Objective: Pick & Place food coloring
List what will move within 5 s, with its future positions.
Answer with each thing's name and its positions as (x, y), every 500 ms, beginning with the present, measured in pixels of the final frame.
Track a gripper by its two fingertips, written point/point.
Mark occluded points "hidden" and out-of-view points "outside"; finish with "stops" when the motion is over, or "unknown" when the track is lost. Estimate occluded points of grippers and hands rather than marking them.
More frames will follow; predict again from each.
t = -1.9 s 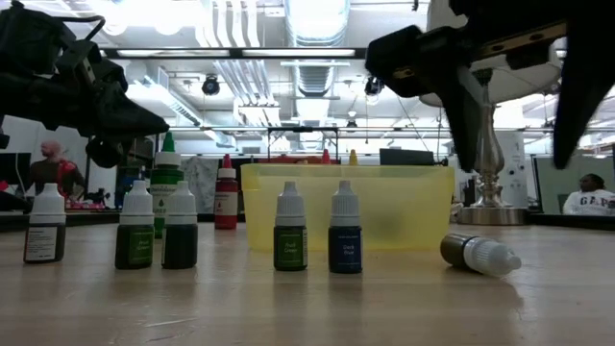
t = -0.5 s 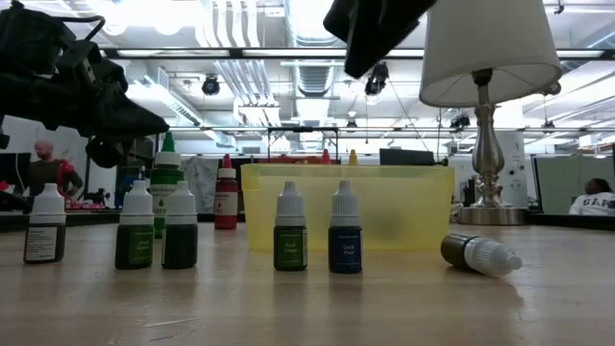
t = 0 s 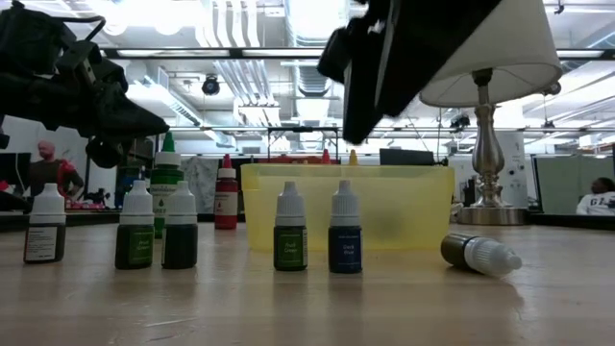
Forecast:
dark blue food coloring bottle: (345, 227) (345, 227) (345, 227) (345, 227) (345, 227) (345, 227) (344, 219) (341, 161) (338, 103) (336, 83) (352, 121)
robot's right gripper: (387, 113)/(356, 137) (362, 177)/(345, 188) (351, 187)/(340, 195) (343, 192)/(333, 199) (343, 200)/(332, 207) (345, 219)/(336, 224) (342, 221)/(338, 222) (338, 184)/(336, 188) (332, 53)/(331, 62) (327, 73)/(327, 78) (348, 125)/(347, 127)

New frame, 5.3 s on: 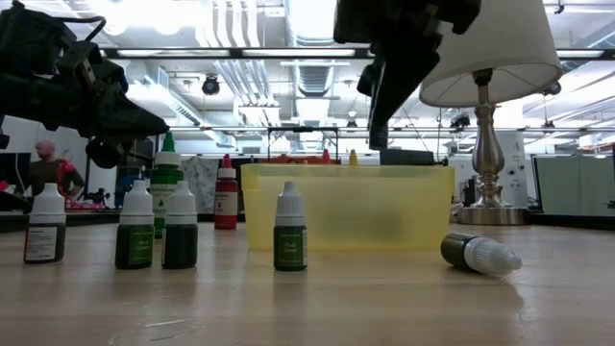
robot's right gripper: (376, 123)/(374, 126) (380, 139)/(377, 142) (370, 159)/(367, 161) (359, 180)/(357, 181) (358, 196)/(357, 197) (360, 206)/(358, 207) (361, 207)/(359, 208) (362, 207)/(359, 209) (362, 196)/(359, 199) (361, 144)/(358, 151) (404, 69)/(393, 86)

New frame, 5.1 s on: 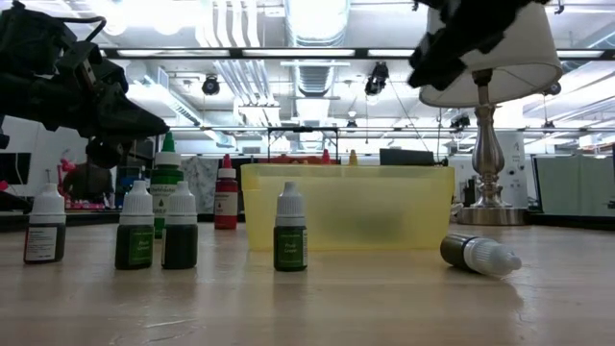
robot's right gripper: (423, 66)/(410, 83) (497, 51)/(473, 71) (586, 44)/(544, 71) outside/(595, 109) outside outside outside outside outside outside outside

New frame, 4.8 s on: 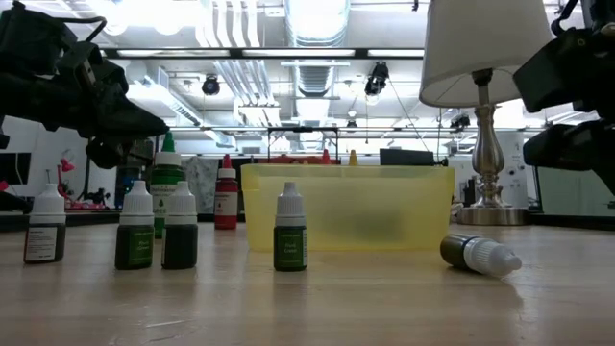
robot's right gripper: outside outside outside outside (494, 40)/(483, 53) outside outside outside (323, 36)/(324, 42) (322, 25)/(323, 30) (327, 29)/(328, 34)

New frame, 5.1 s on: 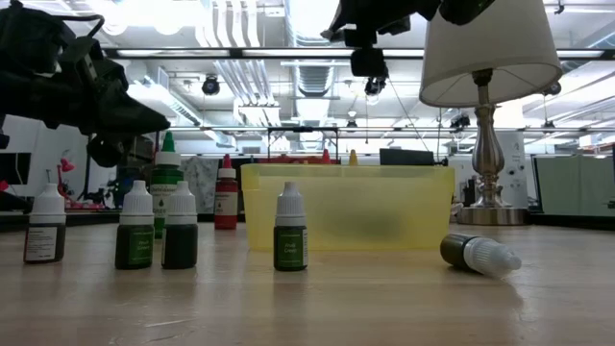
small white-capped food coloring bottle: (332, 36) (331, 35) (324, 29) (323, 26) (322, 18) hidden hidden hidden hidden hidden hidden
robot's left gripper: (165, 127)/(165, 127) (172, 113)/(172, 113) (175, 56)/(175, 54) (205, 52)/(205, 20) (271, 30)/outside (288, 9)/outside outside outside outside outside outside
robot's right gripper: (332, 32)/(332, 38) (331, 31)/(332, 37) (326, 26)/(327, 32) (324, 24)/(326, 30) (324, 16)/(325, 22) outside/(324, 6) outside/(325, 2) stops

